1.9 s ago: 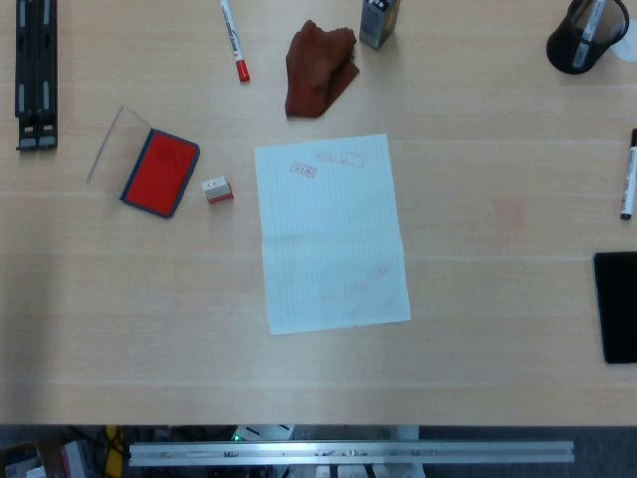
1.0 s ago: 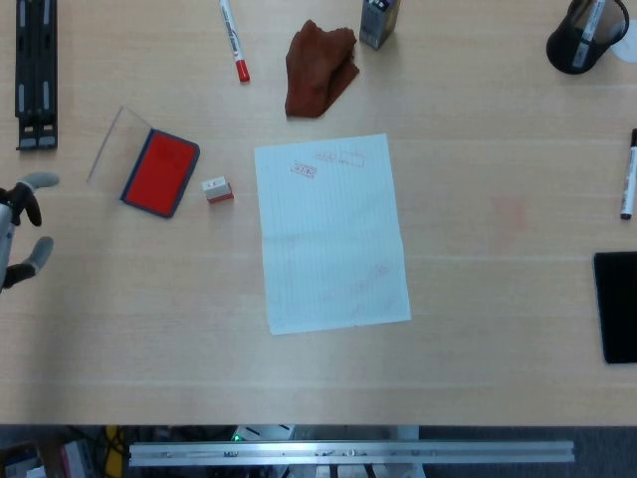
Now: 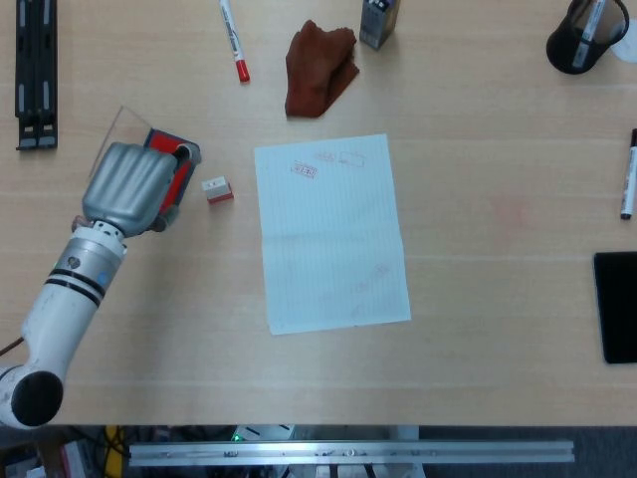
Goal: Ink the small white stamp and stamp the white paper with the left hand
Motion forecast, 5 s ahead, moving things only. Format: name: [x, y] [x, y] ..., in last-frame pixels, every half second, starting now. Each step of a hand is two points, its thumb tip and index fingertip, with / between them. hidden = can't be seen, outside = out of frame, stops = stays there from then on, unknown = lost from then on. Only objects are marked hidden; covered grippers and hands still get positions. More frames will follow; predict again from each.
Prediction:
small white stamp: [217, 190] [217, 190] [217, 190] [219, 192] [221, 194] [221, 194] [221, 194] [222, 194] [222, 194] [221, 191] [203, 177]
left robot hand: [174, 209]/[197, 159] [200, 204]/[222, 157] [202, 200]/[219, 161] [208, 203]/[221, 179] [215, 203]/[226, 185] [216, 201]/[226, 183] [217, 200]/[227, 183] [218, 199]/[228, 184] [218, 199]/[228, 184] [217, 195]/[227, 180] [197, 181]/[208, 166]

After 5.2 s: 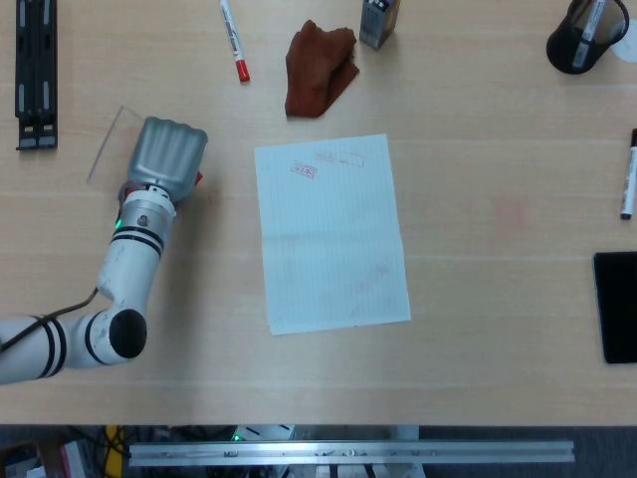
small white stamp: [187, 167] [162, 165] [164, 167] [168, 167] [229, 178] [273, 200] [281, 212] [281, 212] [280, 206] [278, 187] hidden
left robot hand: [181, 171]/[192, 156] [157, 169]/[168, 154] [159, 170]/[170, 155] [163, 170]/[175, 156] [222, 181]/[236, 168] [266, 203]/[280, 191] [275, 215]/[289, 203] [275, 216]/[289, 204] [273, 209]/[287, 196] [270, 190]/[285, 177] [268, 191]/[282, 179]

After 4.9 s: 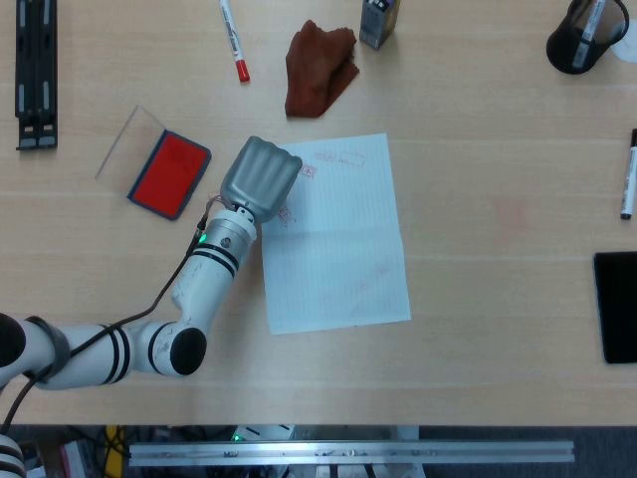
small white stamp: hidden hidden hidden hidden hidden hidden hidden hidden [258, 157] [237, 181] [223, 202]
left robot hand: [268, 190]/[282, 178] [269, 192]/[283, 180] [269, 192]/[283, 180] [275, 179]/[289, 167] [274, 169]/[287, 158] [269, 169]/[283, 157] [268, 169]/[282, 157] [268, 170]/[282, 158] [257, 165]/[273, 152] [230, 185]/[246, 171] [215, 206]/[234, 191]

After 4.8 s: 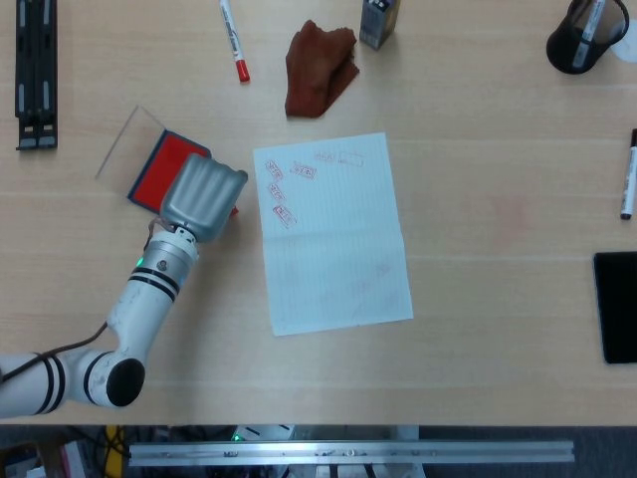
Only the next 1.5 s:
left robot hand: [216, 204]/[233, 191] [214, 208]/[236, 190] [202, 202]/[227, 167] [116, 182]/[127, 129]

